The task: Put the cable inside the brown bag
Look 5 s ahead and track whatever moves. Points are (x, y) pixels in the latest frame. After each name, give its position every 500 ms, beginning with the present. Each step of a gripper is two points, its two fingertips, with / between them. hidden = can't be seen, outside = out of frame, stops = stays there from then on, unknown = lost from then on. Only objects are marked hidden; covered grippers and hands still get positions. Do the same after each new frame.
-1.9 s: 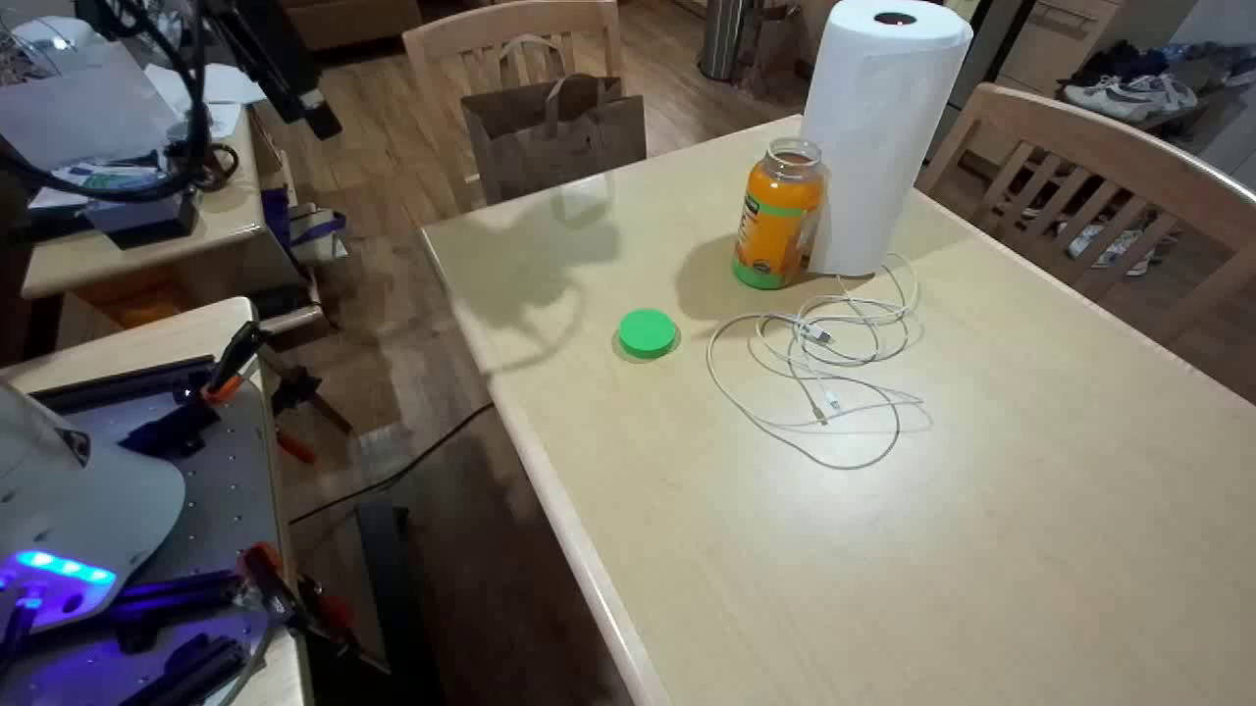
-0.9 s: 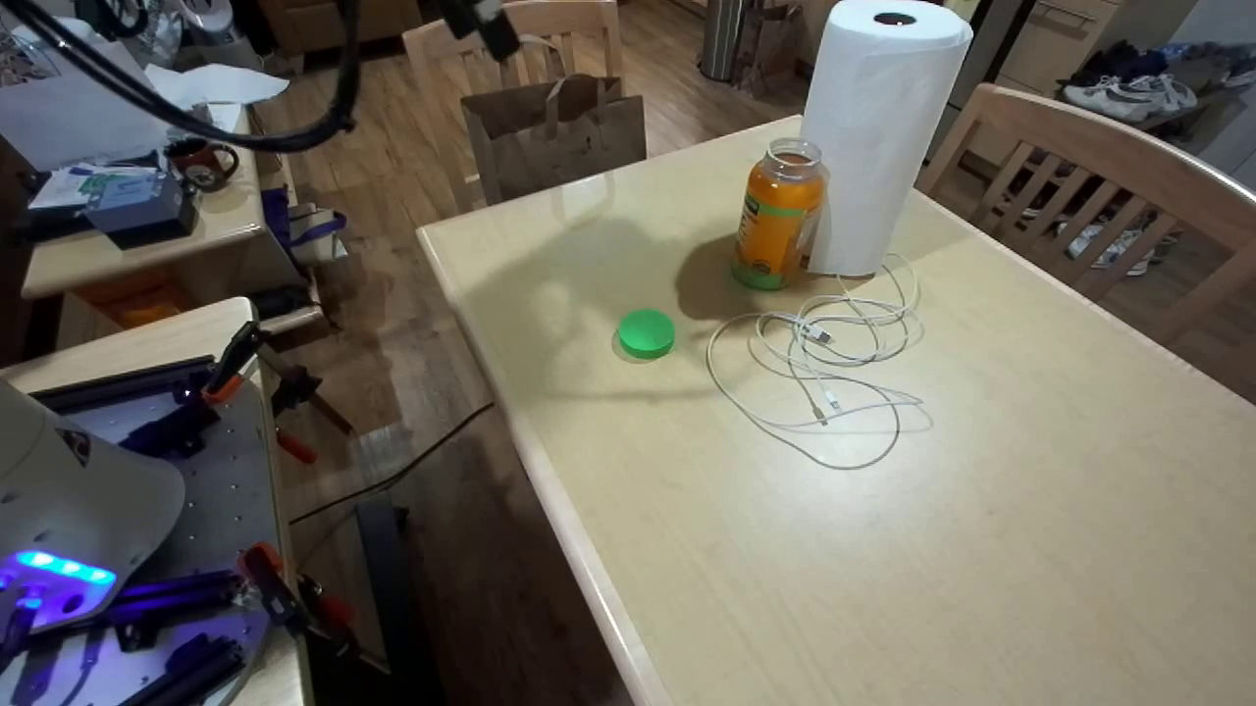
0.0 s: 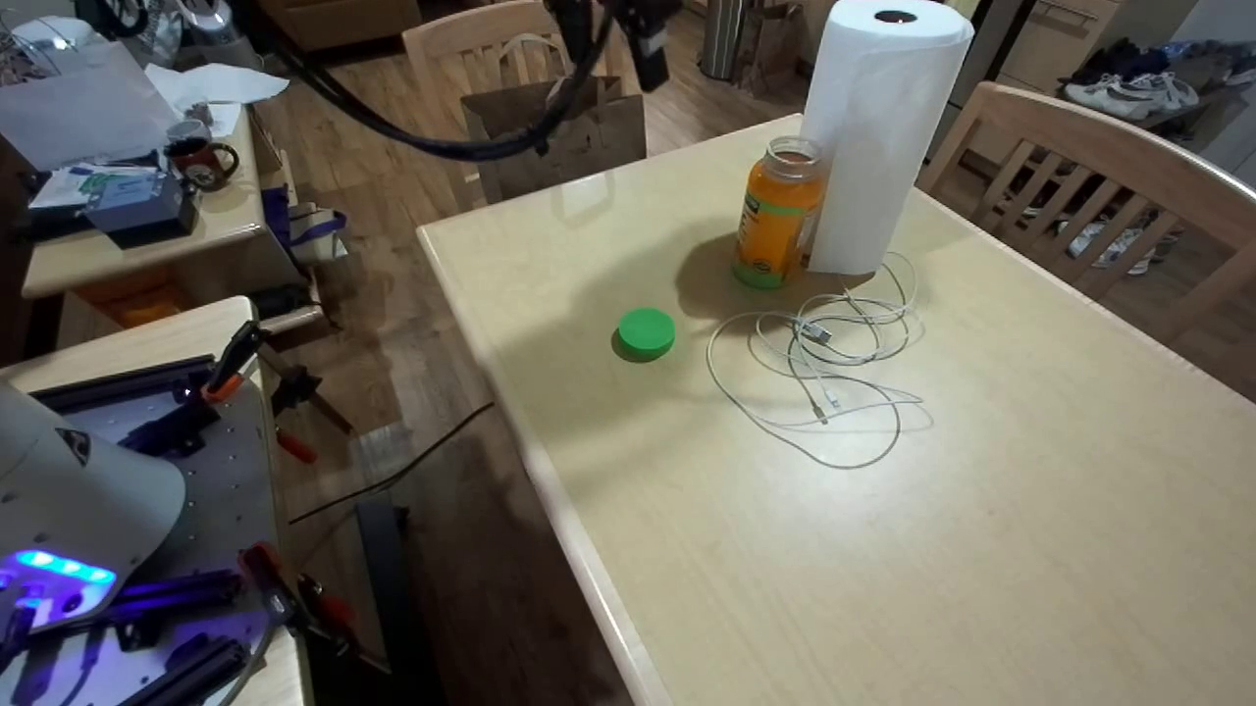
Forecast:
gripper: (653, 87)/(588, 61) (696, 191)/(618, 149) (686, 215)/(608, 176) (740, 258)/(659, 230) (806, 310)/(727, 289) (811, 327)/(737, 308) (836, 299)/(758, 301) (817, 334)/(744, 331) (831, 355)/(759, 357) (825, 327)/(756, 336) (808, 348)/(753, 351)

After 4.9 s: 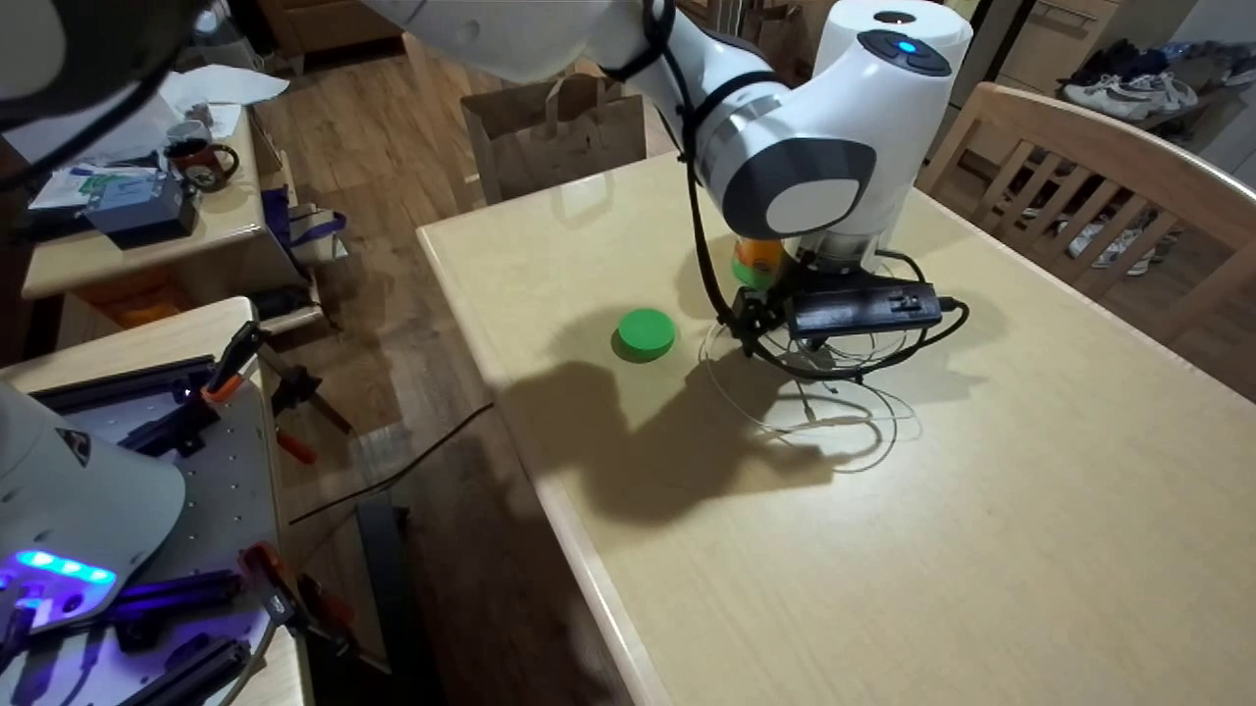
white cable: (813, 365) (807, 365) (810, 365) (850, 321) (889, 277) (930, 229) (963, 157) (918, 145) (855, 135) (774, 113) (692, 91)
gripper: (812, 347)/(749, 352) (807, 339)/(775, 341) (795, 337)/(793, 337) (836, 301)/(833, 301) (908, 197)/(905, 198) (974, 56)/(969, 58) outside outside outside outside outside

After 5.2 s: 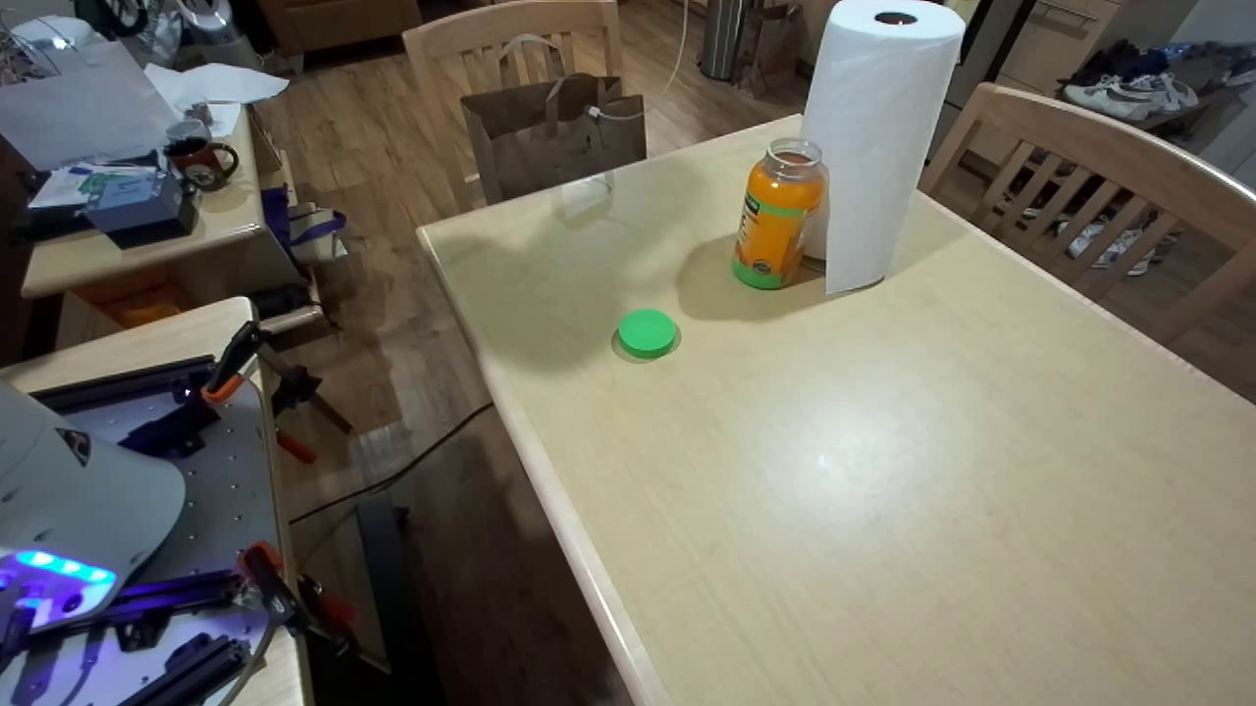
white cable: (659, 82) (675, 117) (634, 101) (657, 108) (656, 97) (634, 62) (603, 56) (586, 53) (584, 53) (596, 64) (608, 75)

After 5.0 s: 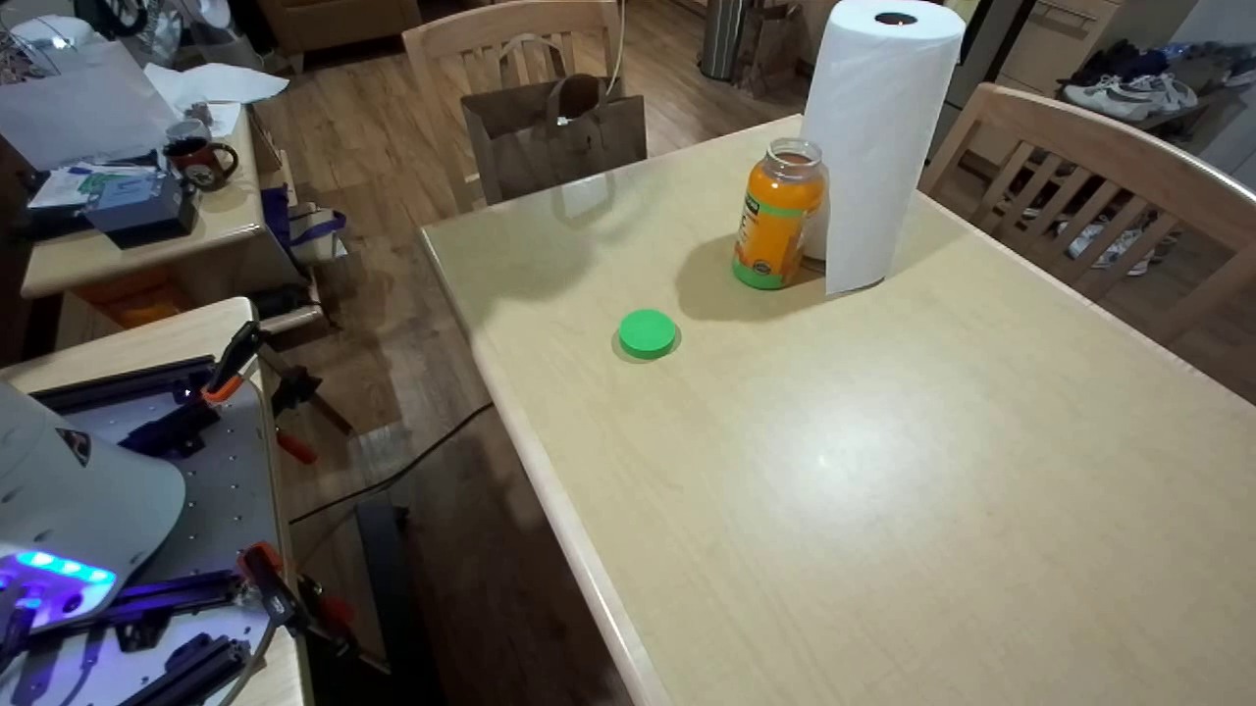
white cable: (608, 75) (605, 73) (599, 71) (582, 65) (592, 70) (570, 63) (559, 61) (549, 58) (562, 60) (587, 65) (618, 67)

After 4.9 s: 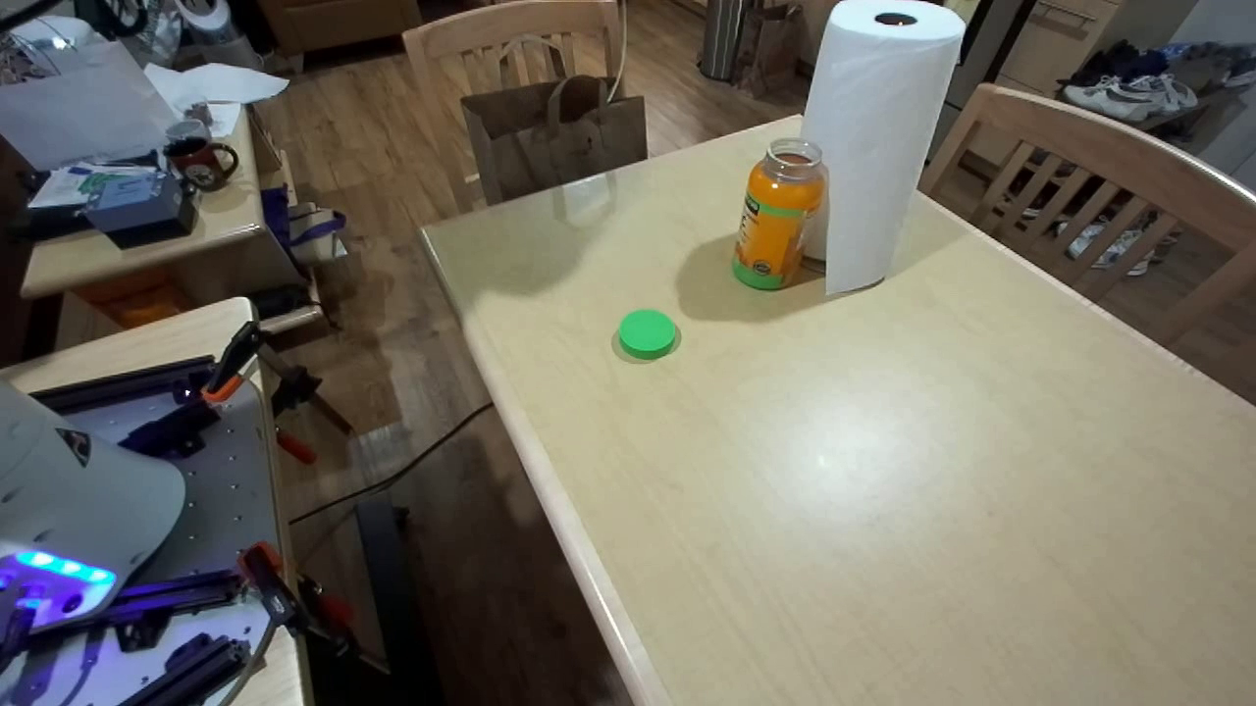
white cable: (614, 69) (638, 57) (636, 35) (620, 38) (577, 39) (564, 39) (545, 39) (535, 40) (530, 42) (526, 43) (532, 64)

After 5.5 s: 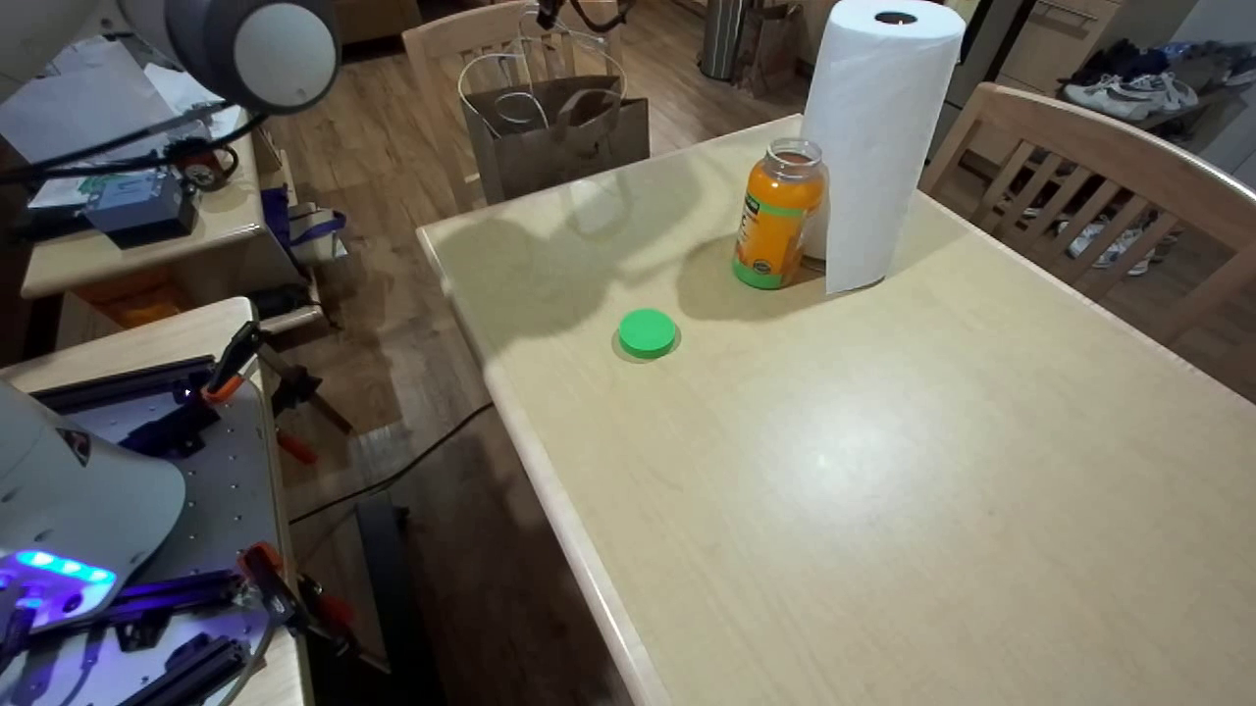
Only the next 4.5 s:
white cable: (540, 88) (569, 92) (596, 98) (576, 99) (548, 107) (512, 121) (511, 125) stops
gripper: (545, 25)/(544, 26) (585, 32)/(583, 32) (621, 60)/(619, 61) (577, 82)/(576, 83) (509, 86)/(507, 87) (462, 108)/(460, 107) (473, 121)/(472, 121) (485, 117)/(484, 117) (492, 125)/(491, 126) (500, 127)/(489, 129)

